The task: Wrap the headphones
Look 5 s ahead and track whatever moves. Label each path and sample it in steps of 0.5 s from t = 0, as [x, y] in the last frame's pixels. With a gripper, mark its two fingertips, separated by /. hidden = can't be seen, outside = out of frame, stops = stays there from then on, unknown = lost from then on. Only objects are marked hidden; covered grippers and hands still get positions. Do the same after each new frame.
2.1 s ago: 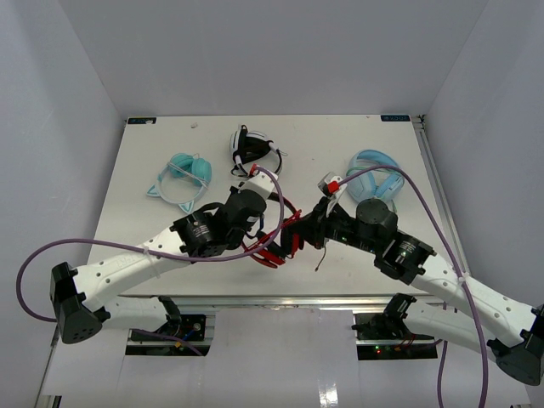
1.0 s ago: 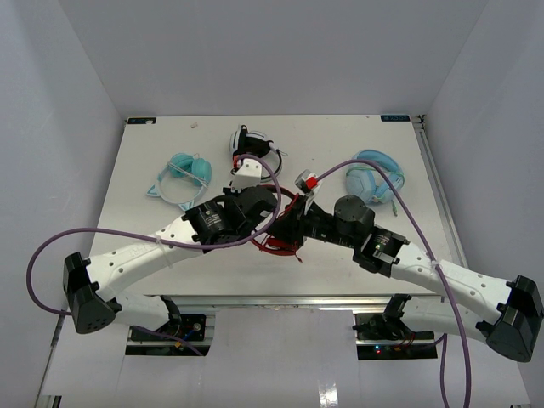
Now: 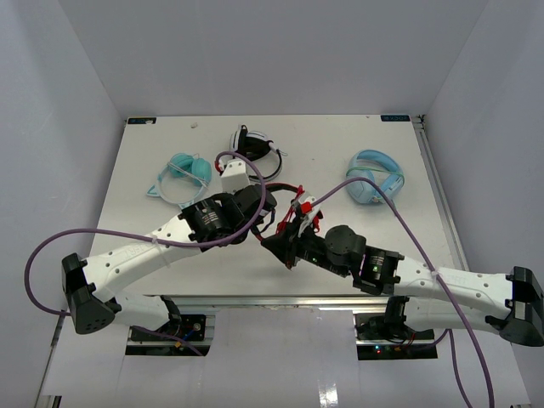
red headphones: [286, 212] [287, 206] [288, 201] [288, 194] [286, 192] [285, 195] [282, 200] [283, 201] [285, 201] [287, 202] [294, 205]
robot's left gripper: [247, 210]/[251, 209] [248, 202]/[251, 201] [248, 201]/[252, 200] [249, 200]/[252, 198] [246, 198]/[250, 196] [246, 203]/[250, 202] [246, 205]/[249, 204] [244, 205]/[247, 204] [246, 206]/[250, 204] [249, 206]/[253, 205] [256, 206]/[259, 205]
robot's right gripper: [261, 242]/[261, 242] [260, 243]/[260, 243] [266, 249]/[266, 249] [275, 251]/[275, 251] [279, 250]/[280, 249] [281, 250]/[281, 250] [281, 248]/[282, 248] [277, 251]/[277, 251] [275, 257]/[278, 254] [279, 260]/[282, 256] [284, 258]/[284, 258]

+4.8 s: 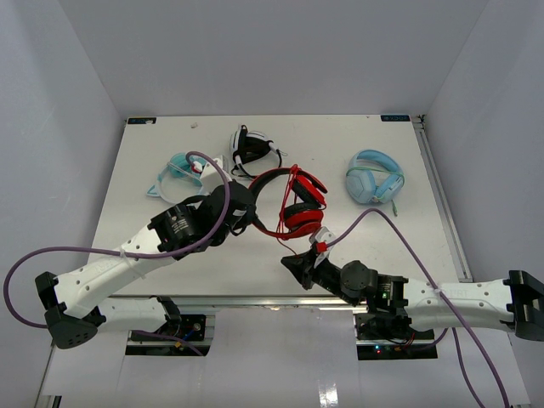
red headphones: [289, 202] [304, 211] [312, 235] [308, 252] [302, 249] [300, 226] [298, 216] [293, 209] [289, 211] [291, 209] [294, 212]
robot's left gripper: [251, 207]/[254, 205] [267, 207]/[270, 207] [284, 212]/[287, 214] [290, 218]/[292, 221] [293, 210]/[294, 213] [285, 198]/[286, 201] [283, 194]/[285, 196] [278, 191]/[280, 193] [275, 190]/[277, 192] stops
robot's right gripper: [282, 259]/[282, 259] [291, 255]/[291, 254] [290, 260]/[290, 260] [287, 270]/[287, 270] [288, 267]/[288, 267] [303, 238]/[304, 238] [306, 232]/[306, 232] [302, 226]/[304, 226] [302, 220]/[310, 218] [310, 218]/[320, 217] [323, 207]/[334, 208]

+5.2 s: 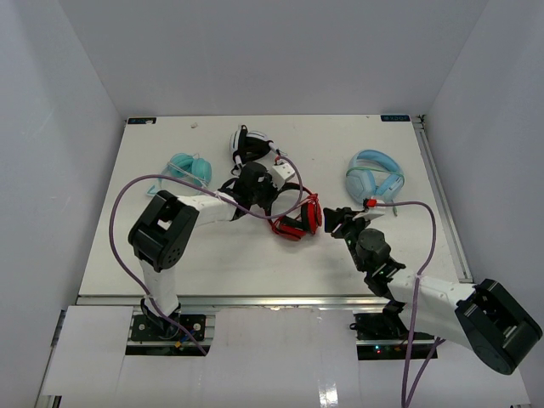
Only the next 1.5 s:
robot's left gripper: [273, 193]/[277, 198] [268, 187]/[285, 204] [264, 161]/[288, 170] [255, 215]/[275, 226]
robot's right gripper: [326, 207]/[337, 208] [325, 210]/[344, 210] [310, 203]/[333, 201] [324, 216]/[349, 214]

